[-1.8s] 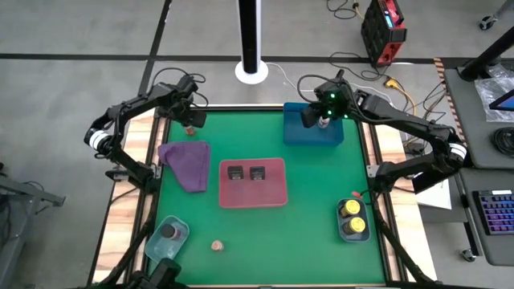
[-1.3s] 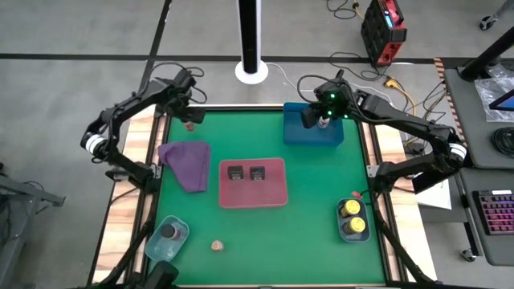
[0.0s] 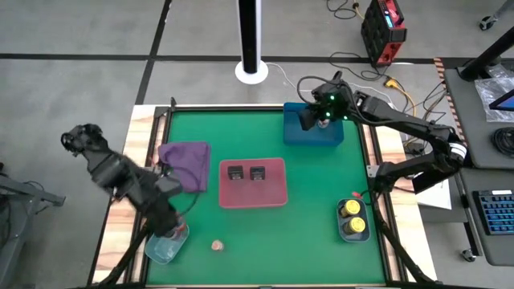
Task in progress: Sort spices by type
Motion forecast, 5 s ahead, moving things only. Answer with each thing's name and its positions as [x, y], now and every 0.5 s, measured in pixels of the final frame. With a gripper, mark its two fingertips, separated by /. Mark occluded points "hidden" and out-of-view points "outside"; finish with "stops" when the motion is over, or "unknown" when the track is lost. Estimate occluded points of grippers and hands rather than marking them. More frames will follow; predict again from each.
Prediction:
red spice jar with black lid: [178, 227] [150, 246] [149, 247] [154, 247] [159, 246] [161, 246] [162, 246] [162, 246] [162, 246] [162, 246] hidden
robot's left gripper: [171, 209]/[175, 218] [146, 235]/[147, 247] [145, 238]/[147, 250] [150, 236]/[152, 248] [154, 238]/[157, 249] [157, 236]/[160, 246] [159, 240]/[163, 251] [159, 239]/[164, 251] [157, 238]/[162, 253] [152, 232]/[156, 250] [185, 212]/[189, 232]
robot's right gripper: [297, 111]/[304, 106] [290, 128]/[297, 124] [290, 133]/[297, 129] [290, 134]/[297, 129] [290, 134]/[297, 129] [290, 134]/[297, 129] [290, 134]/[297, 129] [290, 134]/[297, 129] [290, 134]/[297, 129] [289, 134]/[296, 129] [281, 132]/[285, 122]

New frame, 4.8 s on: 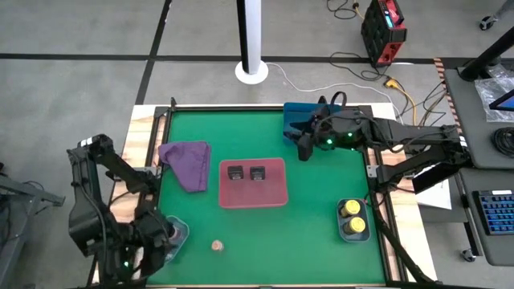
small pink-capped spice bottle: [217, 246] [217, 246] [217, 246] [217, 246] [217, 246] [217, 246] [217, 246] [217, 246] [216, 242] [215, 236] [235, 204]
robot's left gripper: [172, 227]/[176, 246] [194, 200]/[195, 222] [203, 213]/[200, 233] [214, 233]/[211, 249] [219, 235]/[218, 251] [219, 238]/[218, 254] [219, 238]/[219, 254] [218, 238]/[217, 251] [218, 239]/[217, 249] [215, 234]/[214, 243] [232, 200]/[233, 209]
robot's right gripper: [284, 132]/[290, 125] [281, 139]/[284, 128] [281, 148]/[284, 137] [287, 171]/[289, 160] [291, 172]/[294, 161] [293, 173]/[297, 161] [293, 173]/[297, 161] [293, 173]/[297, 161] [293, 171]/[297, 160] [293, 169]/[298, 158] [285, 179]/[289, 167]

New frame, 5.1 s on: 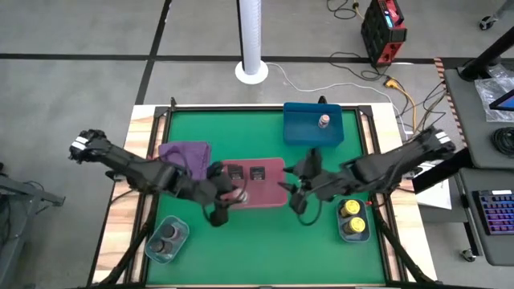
small pink-capped spice bottle: [239, 197] [254, 195] [262, 192] [265, 190] [274, 186] [281, 184] [281, 188] [281, 188] [280, 186] [268, 173] [264, 166]
robot's left gripper: [239, 193]/[240, 202] [258, 192]/[258, 202] [263, 187]/[264, 197] [265, 185]/[266, 196] [266, 183]/[267, 196] [258, 170]/[259, 184] [272, 177]/[271, 193] [285, 179]/[285, 199] [287, 179]/[286, 192] [280, 166]/[281, 180] [267, 160]/[270, 171]
robot's right gripper: [279, 182]/[284, 170] [269, 196]/[273, 184] [271, 204]/[275, 185] [266, 202]/[270, 182] [266, 198]/[268, 187] [282, 189]/[286, 178] [277, 194]/[280, 181] [276, 194]/[280, 181] [276, 193]/[280, 180] [277, 192]/[284, 172] [277, 174]/[286, 158]

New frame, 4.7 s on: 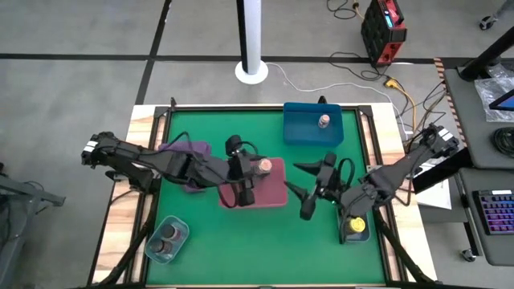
small pink-capped spice bottle: [263, 167] [266, 166] [268, 165] [269, 164] [269, 164] hidden hidden hidden [294, 120] stops
robot's left gripper: [267, 159]/[270, 171] [269, 158]/[273, 170] [270, 157]/[273, 168] [269, 154]/[272, 166] [269, 154]/[272, 167] [266, 150]/[271, 166] [248, 151]/[254, 170] [223, 151]/[230, 169] [212, 125]/[225, 140] [213, 118]/[227, 131] [213, 117]/[227, 131]
robot's right gripper: [284, 182]/[293, 165] [273, 171]/[284, 154] [262, 169]/[272, 154] [264, 166]/[270, 157] [264, 164]/[269, 157] [275, 153]/[281, 146] [301, 122]/[309, 118] [295, 116]/[301, 113] [290, 121]/[296, 118] [289, 118]/[296, 115] [290, 117]/[300, 112]

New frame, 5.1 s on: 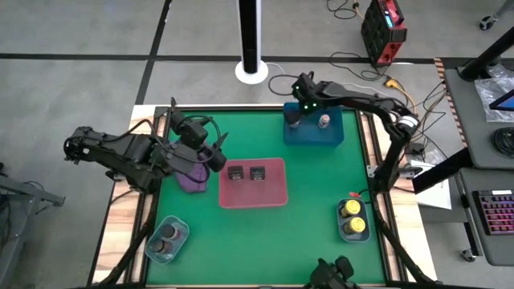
robot's left gripper: [213, 118]/[227, 131] [227, 130]/[237, 146] [255, 137]/[249, 154] [191, 126]/[191, 144] [180, 133]/[180, 149] [195, 139]/[197, 154] [197, 140]/[201, 156] [199, 141]/[203, 157] [200, 142]/[204, 158] stops
robot's right gripper: [291, 115]/[301, 109] [289, 107]/[298, 100] [297, 147]/[299, 132] [323, 143]/[326, 127] [335, 150]/[338, 135] [332, 146]/[337, 130] [331, 145]/[334, 132] stops

